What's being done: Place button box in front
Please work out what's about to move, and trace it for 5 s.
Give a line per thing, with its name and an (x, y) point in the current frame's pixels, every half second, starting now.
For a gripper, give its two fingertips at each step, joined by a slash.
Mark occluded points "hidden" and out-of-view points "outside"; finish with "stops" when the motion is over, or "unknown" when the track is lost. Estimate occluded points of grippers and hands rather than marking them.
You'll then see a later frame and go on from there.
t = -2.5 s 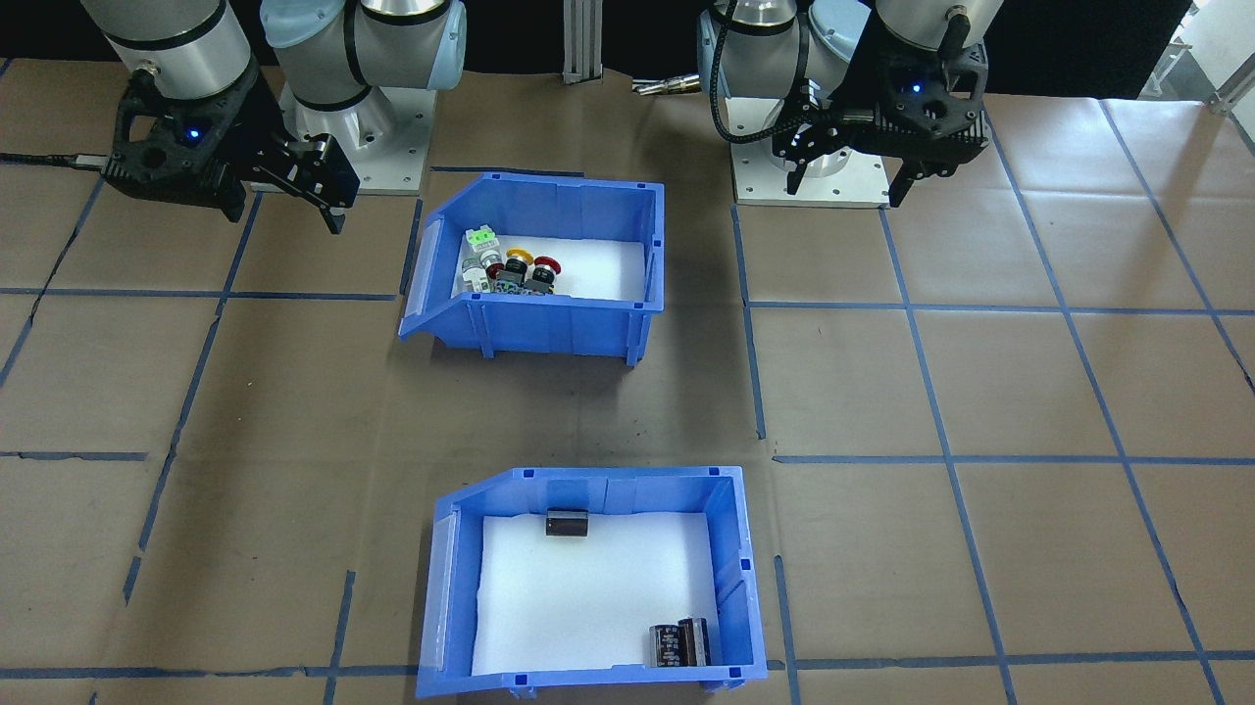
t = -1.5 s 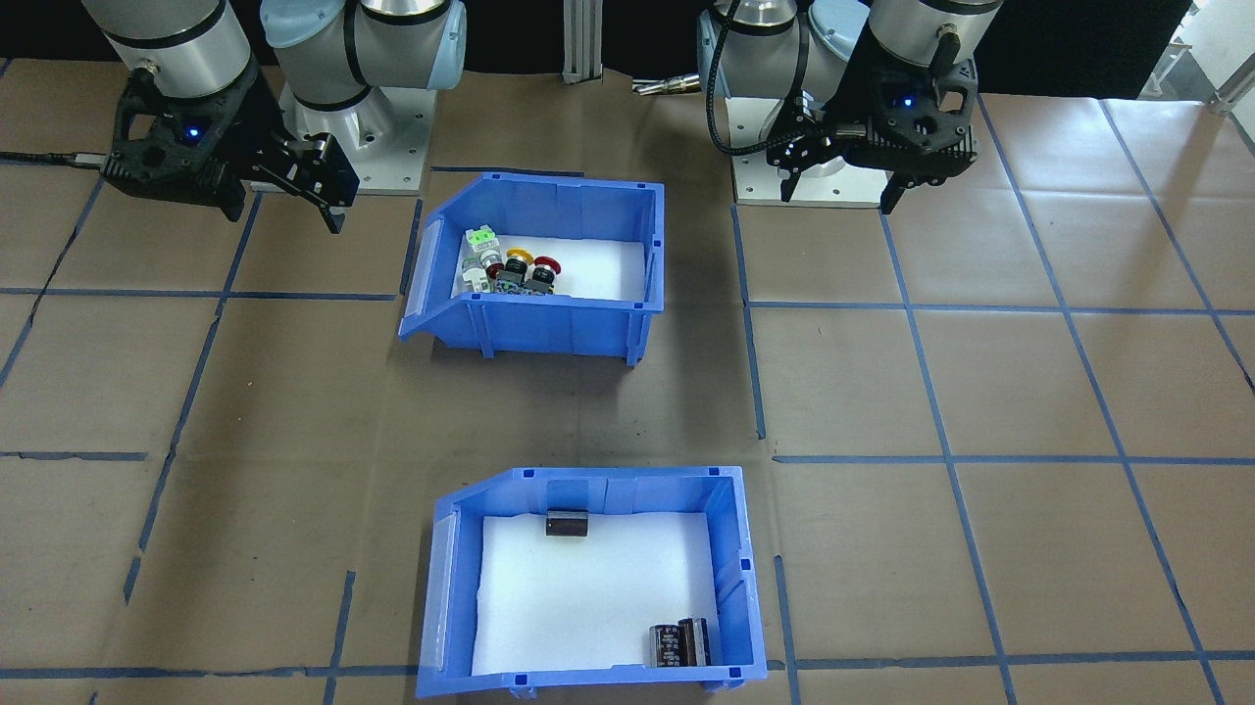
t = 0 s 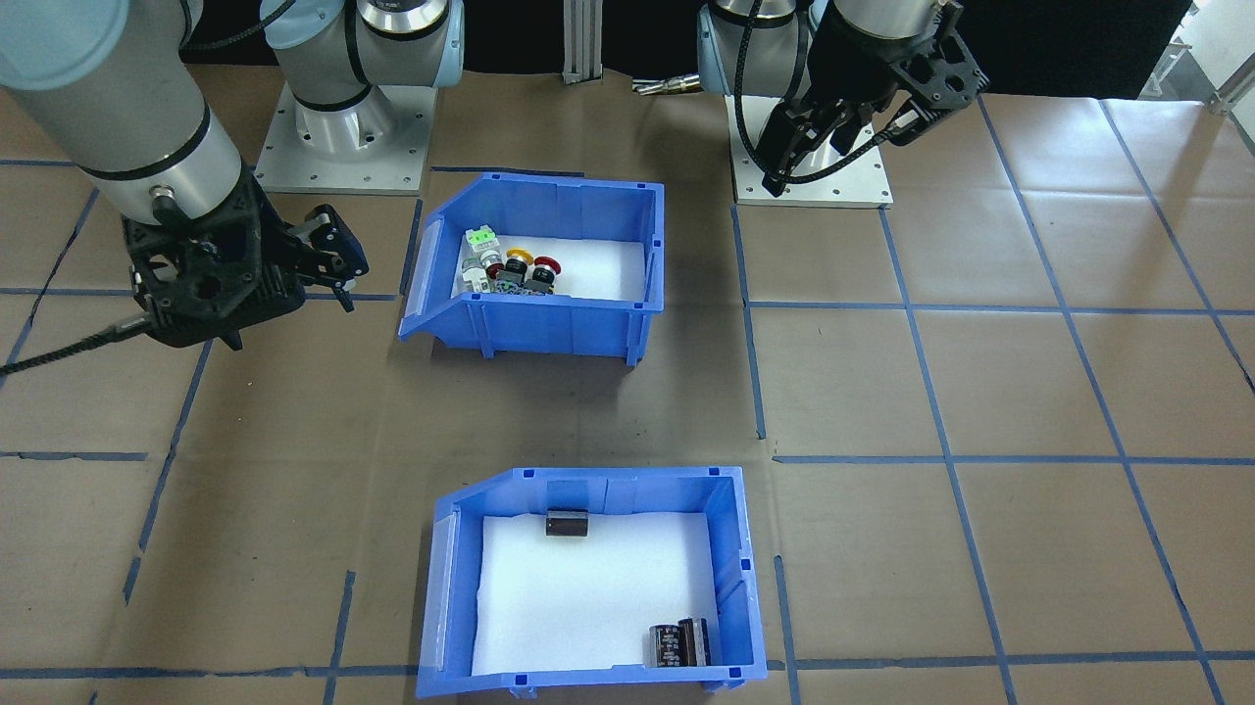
blue bin with push buttons: (539, 268) (539, 268) (539, 268) (539, 268) (539, 268) (539, 268) (539, 268) (539, 270) (539, 271) (544, 284) (565, 324)
blue bin with black capacitors: (592, 582) (592, 582) (592, 582) (592, 582) (592, 582) (592, 582) (592, 582) (552, 583) (508, 585) (371, 583) (228, 549)
left gripper: (349, 309)/(237, 349) (429, 390)/(361, 405) (510, 470)/(484, 462) (589, 543)/(603, 514) (646, 547)/(655, 522) (642, 542)/(649, 517) (638, 537)/(642, 512) (596, 530)/(599, 509) (550, 522)/(552, 506) (394, 513)/(397, 500) (231, 475)/(235, 462)
right gripper: (771, 194)/(839, 157) (722, 191)/(771, 158) (674, 187)/(703, 159) (627, 183)/(638, 159) (606, 175)/(614, 151) (597, 187)/(603, 163) (587, 198)/(593, 175) (588, 202)/(592, 184) (589, 205)/(592, 192) (587, 217)/(590, 207) (602, 255)/(606, 245)

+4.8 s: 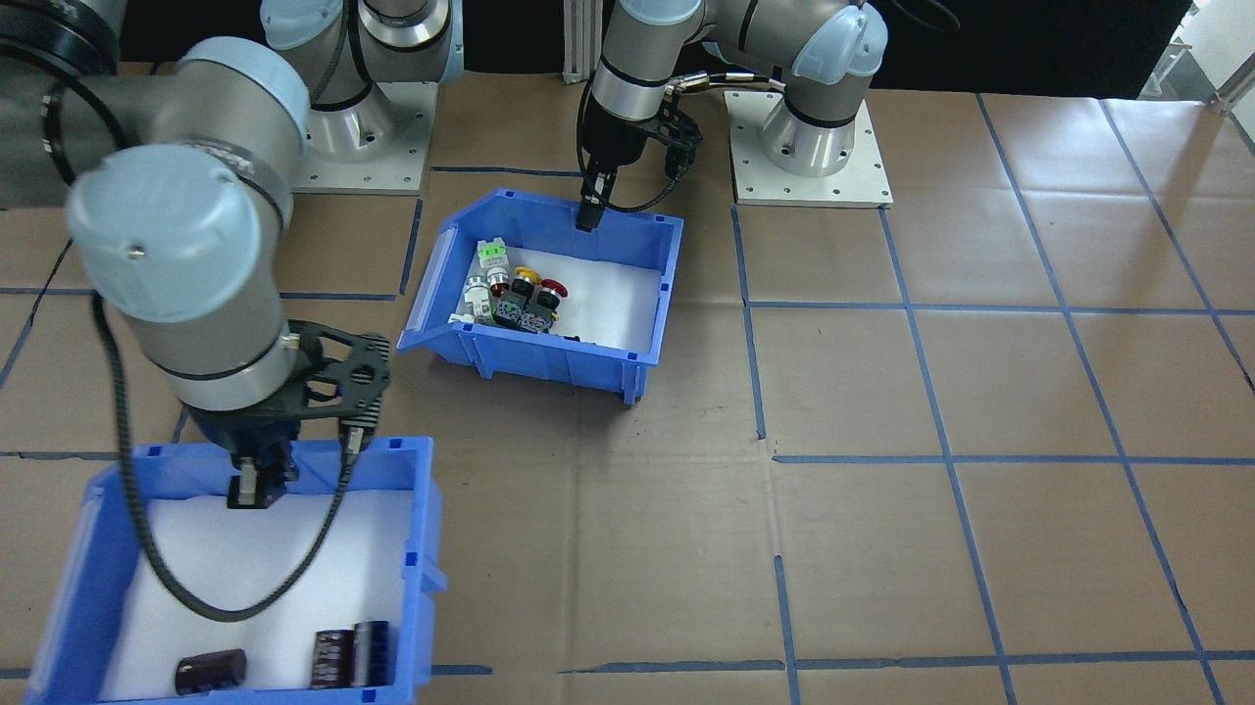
blue bin with push buttons: (549, 296) (589, 366) (630, 437) (658, 510) (580, 584) stops
blue bin with black capacitors: (247, 580) (199, 503) (151, 426) (108, 356) (111, 352) (124, 352) (155, 341) (251, 325) (337, 318) (417, 314) (474, 312)
left gripper: (249, 507)/(255, 493) (204, 426)/(206, 414) (159, 346)/(156, 335) (118, 272)/(112, 262) (122, 269)/(116, 259) (134, 270)/(129, 260) (165, 262)/(161, 252) (265, 250)/(262, 240) (354, 246)/(353, 236) (437, 245)/(436, 235) (496, 246)/(496, 236)
right gripper: (584, 229)/(588, 219) (627, 294)/(631, 283) (671, 358)/(675, 347) (701, 425)/(705, 413) (620, 498)/(626, 482) (606, 509)/(621, 482) (686, 441)/(716, 408) (761, 339)/(832, 301) (801, 273)/(889, 250) (828, 221)/(925, 218) (847, 189)/(949, 198)

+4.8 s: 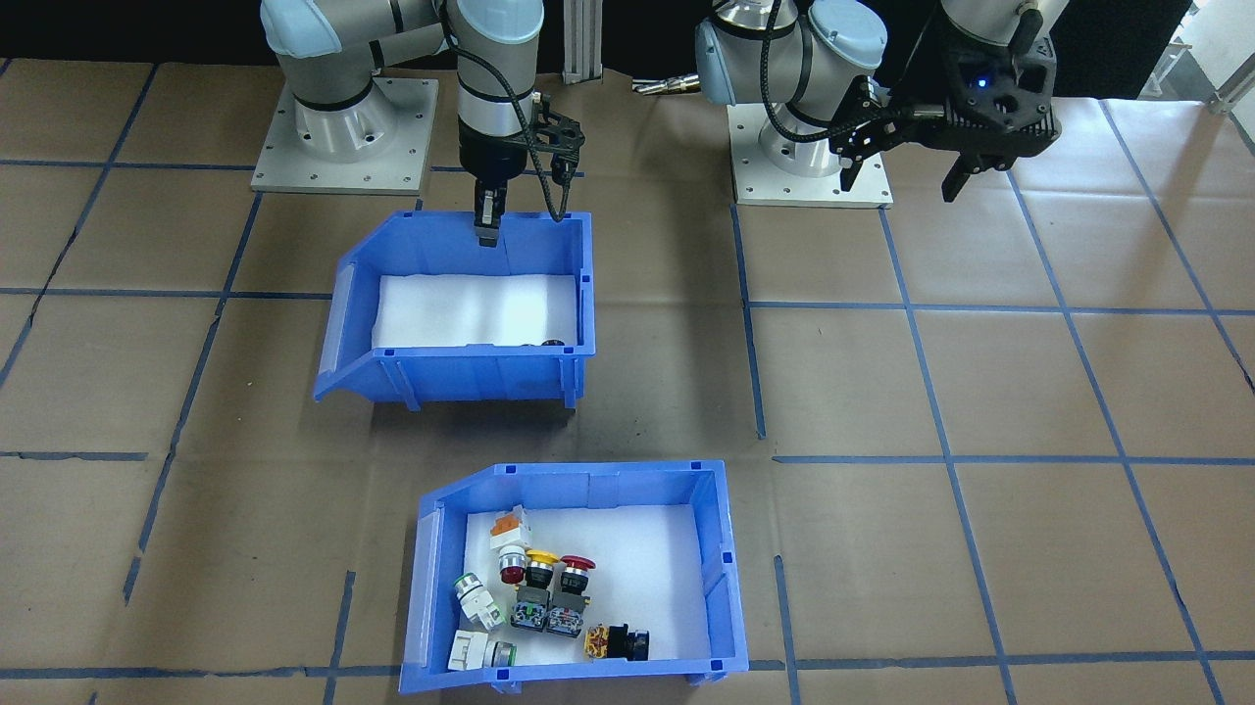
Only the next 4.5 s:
blue bin with black capacitors: (465, 311) (488, 313) (512, 315) (520, 316) stops
left gripper: (486, 245)/(486, 235) (511, 247)/(511, 238) (535, 250)/(535, 240) (526, 256)/(523, 243) (499, 263)/(492, 247) (454, 268)/(424, 257) (374, 265)/(285, 280) (337, 268)/(226, 286) (330, 275)/(221, 279) (324, 282)/(216, 272)

